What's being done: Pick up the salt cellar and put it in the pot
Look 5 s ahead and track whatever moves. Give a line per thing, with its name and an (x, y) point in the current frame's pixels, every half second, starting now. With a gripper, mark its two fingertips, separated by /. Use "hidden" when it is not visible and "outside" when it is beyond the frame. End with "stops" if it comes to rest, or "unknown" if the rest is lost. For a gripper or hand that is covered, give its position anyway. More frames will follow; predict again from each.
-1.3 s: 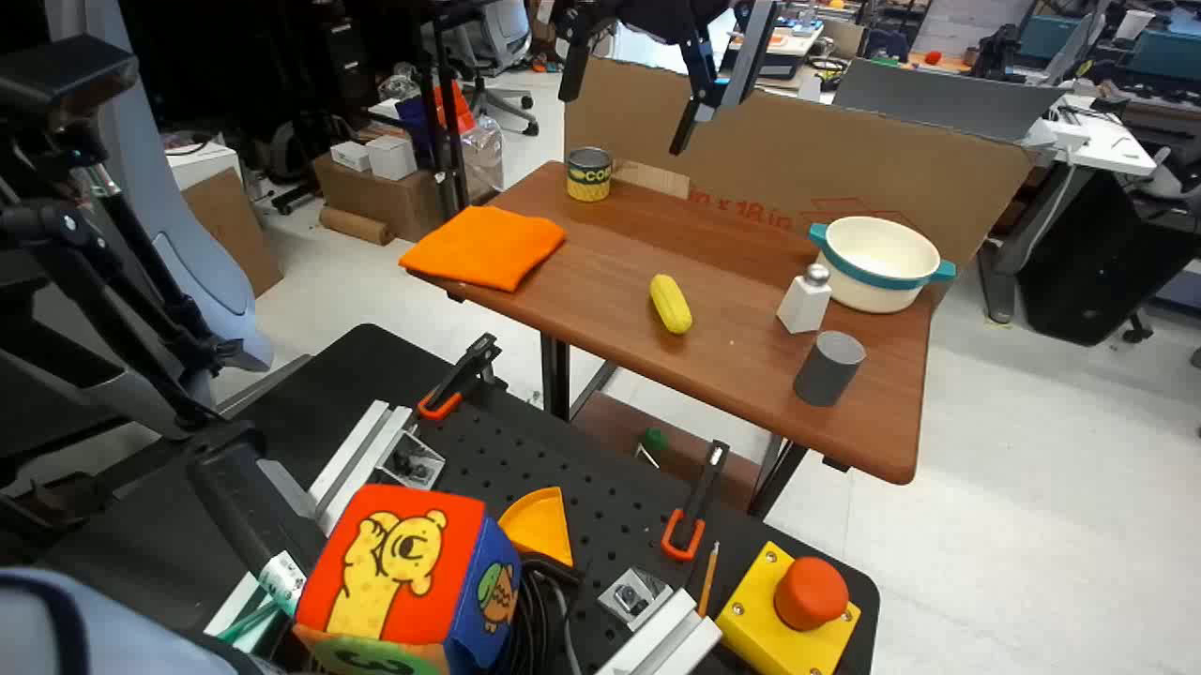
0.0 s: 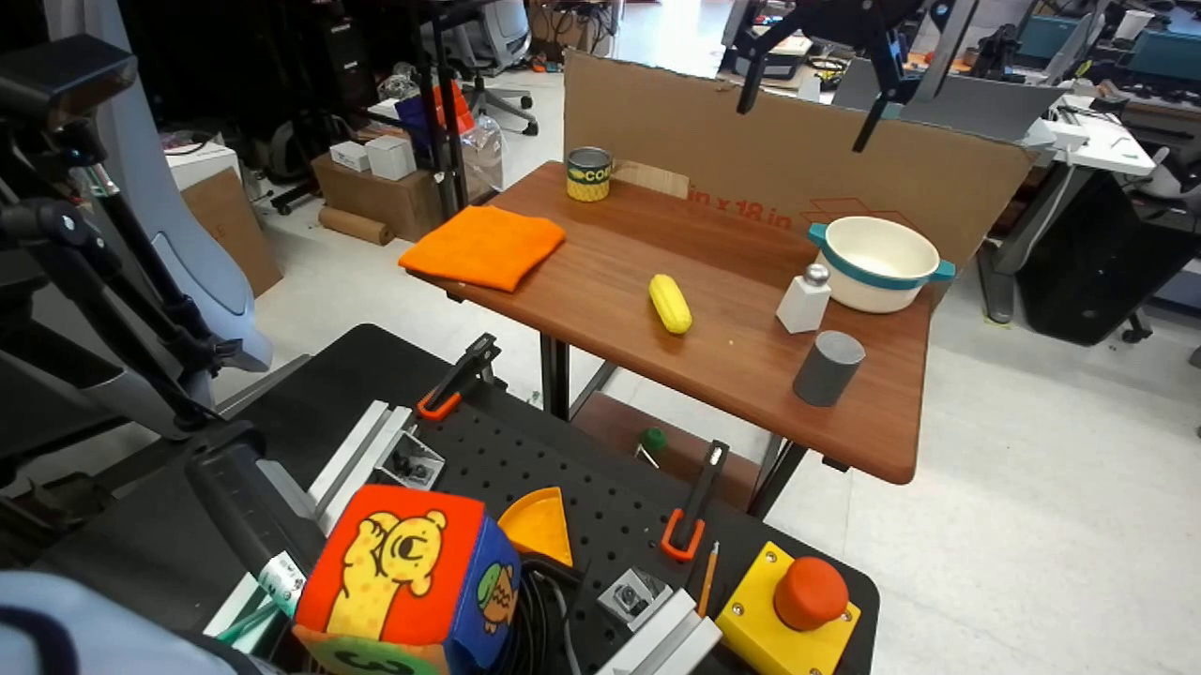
white salt cellar with silver cap: (805, 300) (805, 300) (805, 300) (806, 299) (810, 296) (815, 274) (839, 203) (882, 155) (893, 174) (885, 218) (877, 247)
gripper: (856, 149)/(750, 115) (909, 198)/(810, 168) (891, 261)/(803, 234) (879, 302)/(794, 279) (846, 311)/(796, 298) (837, 289)/(791, 277) (870, 205)/(820, 190) (913, 156)/(862, 143) (929, 174)/(880, 163) (908, 222)/(864, 211) (900, 258)/(858, 247)

